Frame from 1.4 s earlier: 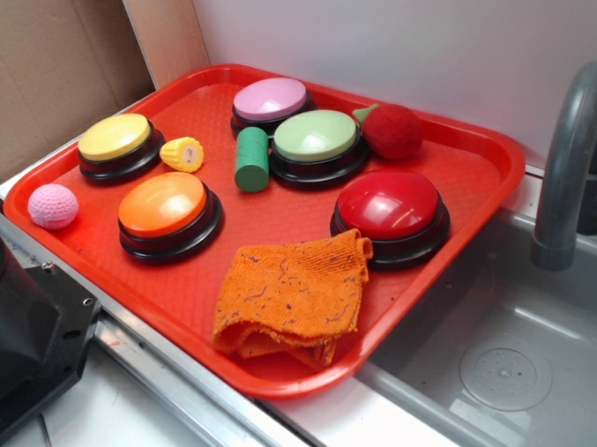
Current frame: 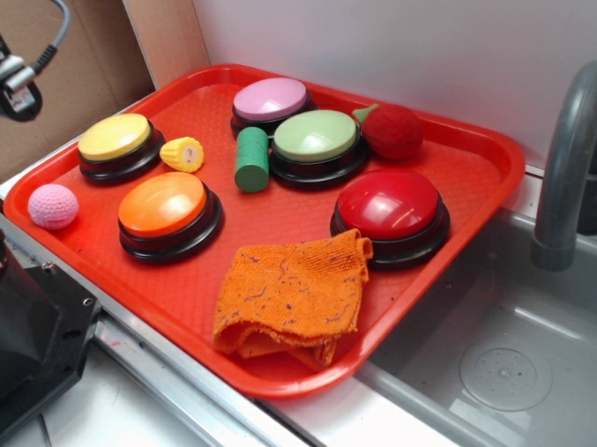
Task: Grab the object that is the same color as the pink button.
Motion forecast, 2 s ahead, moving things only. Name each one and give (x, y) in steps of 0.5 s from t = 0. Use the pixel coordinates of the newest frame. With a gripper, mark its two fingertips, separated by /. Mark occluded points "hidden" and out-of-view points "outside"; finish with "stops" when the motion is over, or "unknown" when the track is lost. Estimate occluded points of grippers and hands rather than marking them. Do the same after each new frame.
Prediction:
robot's right gripper: outside/(32, 114) (0, 145)/(42, 166) (20, 177)/(58, 201) (47, 207)/(83, 231) (54, 216)/(84, 231)

